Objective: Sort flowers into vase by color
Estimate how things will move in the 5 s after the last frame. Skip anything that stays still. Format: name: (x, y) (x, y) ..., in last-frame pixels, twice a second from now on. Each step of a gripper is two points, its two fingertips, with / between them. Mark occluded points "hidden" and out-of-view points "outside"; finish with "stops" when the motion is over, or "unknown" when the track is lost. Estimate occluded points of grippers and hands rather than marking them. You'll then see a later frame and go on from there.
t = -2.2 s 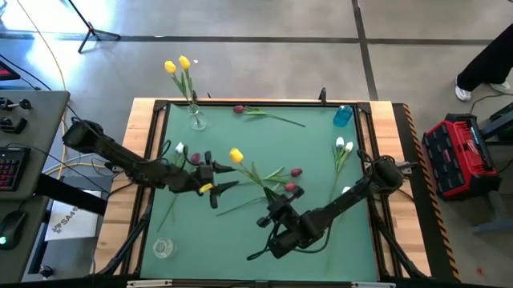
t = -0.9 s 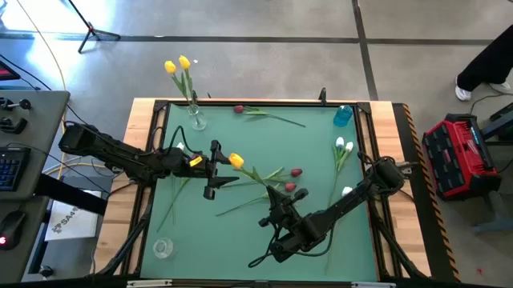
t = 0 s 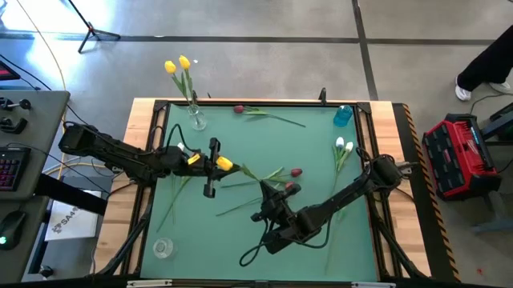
yellow tulip: (242, 172) (236, 160) (223, 139) (206, 119) (193, 102) (184, 90) (185, 88) (185, 86) (189, 90) (190, 93) (197, 93)
robot's left gripper: (240, 168)/(240, 169) (240, 157)/(240, 157) (224, 137)/(224, 137) (204, 115)/(204, 115) (195, 98)/(195, 98) (182, 81)/(182, 81) (181, 79)/(181, 79) (183, 77)/(183, 77) (186, 85)/(186, 85) (184, 86)/(192, 91) (160, 74)/(171, 81)
robot's right gripper: (262, 181)/(262, 181) (248, 198)/(253, 190) (280, 181)/(288, 174) (267, 179)/(272, 171) (263, 177)/(267, 170) (261, 177)/(265, 169) (262, 176)/(265, 168) (261, 174)/(265, 167) (261, 176)/(265, 169) (263, 177)/(267, 169) (266, 163)/(272, 155)

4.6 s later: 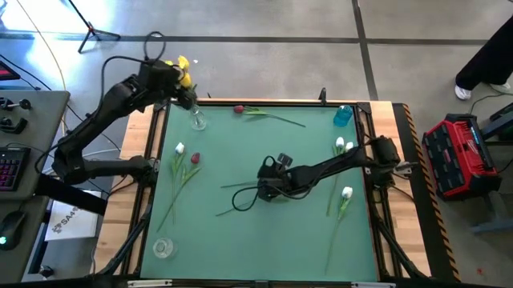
robot's left gripper: (179, 82)/(188, 87) (159, 78)/(170, 85) (170, 112)/(177, 121) (191, 128)/(195, 138) (208, 143)/(209, 154) (210, 157)/(212, 167) (220, 158)/(222, 169) (230, 140)/(231, 151) (234, 137)/(237, 146) (238, 137)/(244, 143) (238, 137)/(244, 142)
robot's right gripper: (263, 176)/(267, 169) (272, 159)/(277, 151) (296, 157)/(304, 151) (291, 162)/(297, 156) (258, 179)/(263, 172) (254, 187)/(258, 179) (252, 163)/(257, 156) (251, 144)/(255, 138) (270, 119)/(274, 112) (278, 117)/(281, 111) (269, 118)/(271, 113)

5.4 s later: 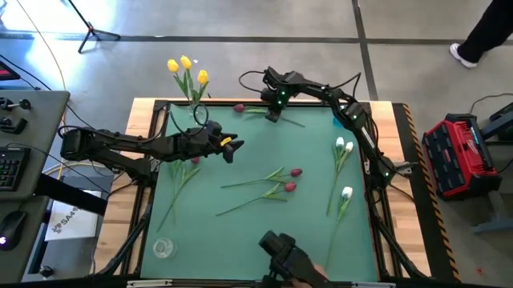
red tulip: (263, 114) (265, 86) (260, 80) (267, 86) (280, 98) (282, 102) (281, 104) (280, 111) (281, 114) (282, 118) (283, 120)
robot's left gripper: (238, 136)/(244, 142) (237, 129)/(243, 133) (252, 112)/(255, 118) (261, 98)/(264, 106) (275, 104)/(277, 112) (284, 103)/(285, 110) (285, 109)/(285, 114) (286, 119)/(285, 125) (286, 122)/(286, 123) (286, 124)/(286, 124) (285, 128)/(285, 128)
robot's right gripper: (271, 117)/(271, 116) (273, 94)/(273, 94) (272, 84)/(272, 84) (275, 96)/(275, 96) (289, 111)/(289, 111) (287, 113)/(287, 113) (285, 118)/(285, 118) (285, 123)/(285, 123) (285, 127)/(285, 127) (290, 129)/(290, 126) (302, 120)/(305, 115)

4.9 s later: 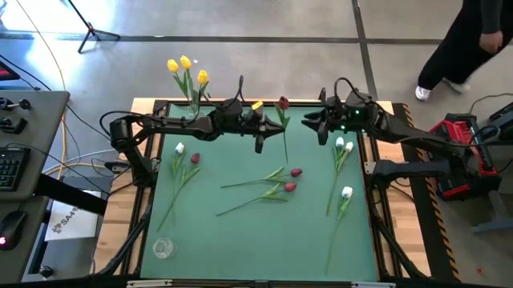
red tulip: (284, 122) (282, 115) (283, 116) (284, 120) (311, 102) (344, 81) (357, 72) (353, 82) (348, 87) (342, 87) (339, 86)
robot's left gripper: (285, 129)/(285, 129) (284, 122)/(284, 122) (285, 125)/(285, 125) (286, 128)/(286, 128) (281, 133)/(282, 136) (279, 137)/(280, 140) (277, 131)/(279, 135) (277, 130)/(279, 133) (275, 129)/(277, 132) (258, 127)/(260, 132) (235, 146)/(238, 151)
robot's right gripper: (302, 122)/(304, 117) (301, 122)/(303, 117) (286, 124)/(289, 117) (279, 127)/(281, 124) (295, 109)/(295, 109) (346, 78)/(346, 78) (357, 69)/(357, 69) (354, 79)/(354, 79) (347, 82)/(357, 82) (356, 70)/(366, 71) (326, 90)/(333, 87)

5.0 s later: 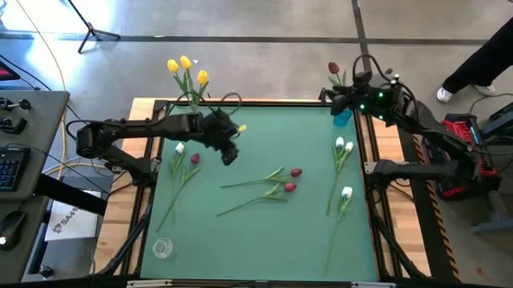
red tulip: (182, 184) (182, 184) (183, 183) (184, 181) (185, 179) (211, 176) (242, 155) (260, 138) (274, 124) (297, 113) (323, 103)
robot's left gripper: (235, 146)/(238, 151) (205, 164)/(209, 166) (189, 167)/(192, 170) (194, 159)/(198, 161) (196, 160)/(199, 162) (220, 160)/(220, 161) (253, 144)/(253, 144) (273, 118)/(273, 118) (280, 108)/(280, 108) (280, 109)/(280, 109) (277, 112)/(278, 115)
robot's right gripper: (326, 90)/(333, 87) (316, 100)/(322, 96) (301, 114)/(307, 110) (298, 115)/(304, 111) (298, 115)/(304, 111) (307, 129)/(312, 124) (292, 148)/(296, 144) (285, 147)/(287, 141) (273, 138)/(276, 132) (275, 134)/(275, 134) (287, 119)/(287, 119)

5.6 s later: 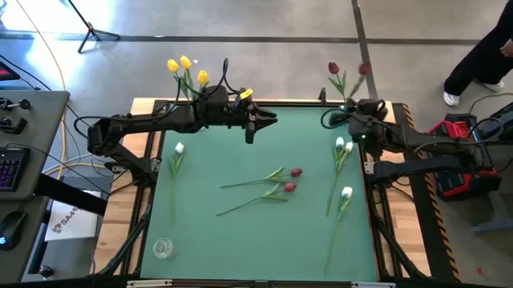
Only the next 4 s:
red tulip: (354, 91) (374, 82) (374, 80) (375, 77) (362, 79) (345, 82) stops
robot's left gripper: (276, 116)/(277, 120) (276, 116)/(277, 120) (274, 121)/(274, 124) (271, 113)/(272, 116) (271, 113)/(272, 116) (271, 113)/(272, 117) (261, 130)/(262, 134) (260, 168)/(260, 171) (259, 181)/(259, 184)
robot's right gripper: (347, 99)/(347, 99) (369, 90)/(369, 90) (366, 87)/(366, 87) (369, 83)/(369, 83) (356, 87)/(357, 87) (344, 89)/(350, 90) (332, 91)/(341, 91) (319, 96)/(326, 95) (314, 109)/(322, 107)

